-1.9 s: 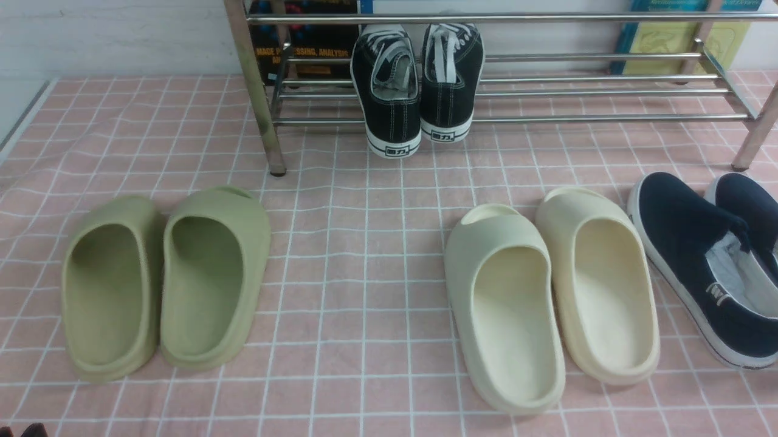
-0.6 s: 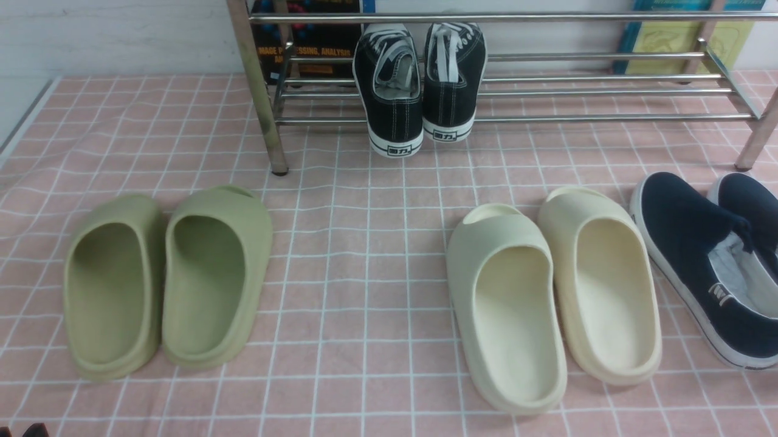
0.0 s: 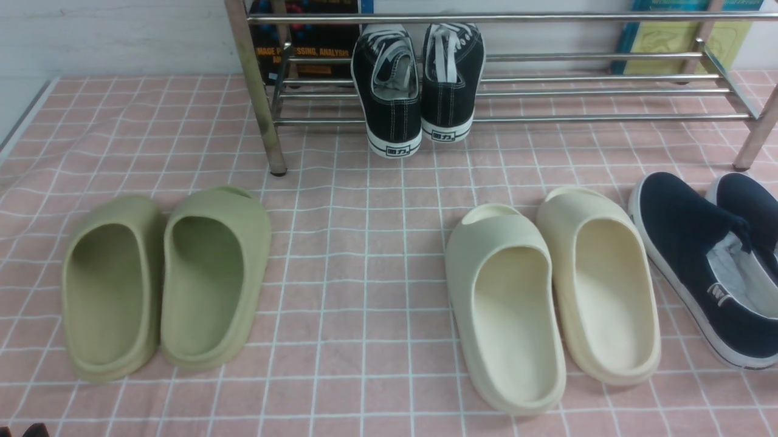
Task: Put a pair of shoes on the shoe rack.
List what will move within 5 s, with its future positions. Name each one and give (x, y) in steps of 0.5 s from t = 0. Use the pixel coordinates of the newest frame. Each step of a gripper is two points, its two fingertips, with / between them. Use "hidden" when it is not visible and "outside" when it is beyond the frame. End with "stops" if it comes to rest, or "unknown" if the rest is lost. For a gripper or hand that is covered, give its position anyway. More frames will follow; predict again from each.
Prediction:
navy canvas shoe: (717, 269) (717, 269) (717, 269) (717, 269) (717, 269) (722, 253) (727, 233) (670, 169) (613, 105) (601, 90) (601, 91)
robot's right gripper: outside outside outside outside outside (716, 320)/(749, 306) (740, 267)/(744, 265) (674, 167)/(679, 166) (600, 114)/(604, 113) (594, 107)/(614, 103) (656, 77)/(699, 68)

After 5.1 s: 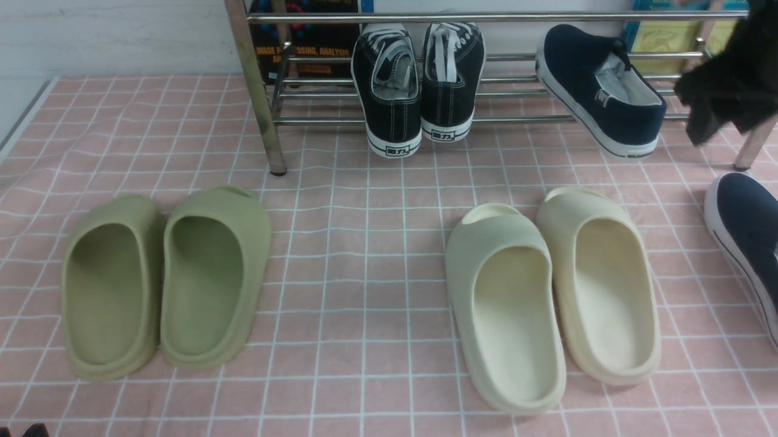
navy canvas shoe: (762, 255) (762, 255) (764, 240) (762, 175) (725, 141) (688, 107) (665, 86) stops
robot's right gripper: (697, 140)/(740, 130) outside outside outside (727, 155)/(730, 154) (668, 115)/(671, 114) (656, 100)/(658, 99) (648, 97)/(674, 86) (700, 62)/(724, 54) outside (732, 163)/(732, 163)

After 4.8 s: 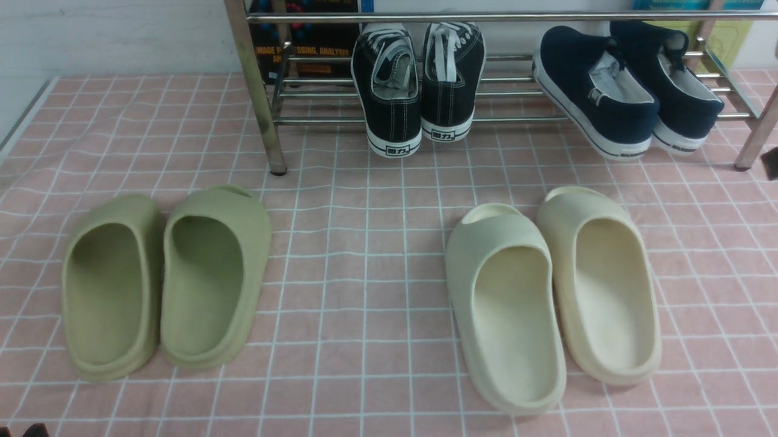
robot's right gripper: outside (676, 147)/(676, 146) (675, 141)/(675, 140) (665, 118)/(666, 118) (777, 98)/outside outside outside outside outside outside outside

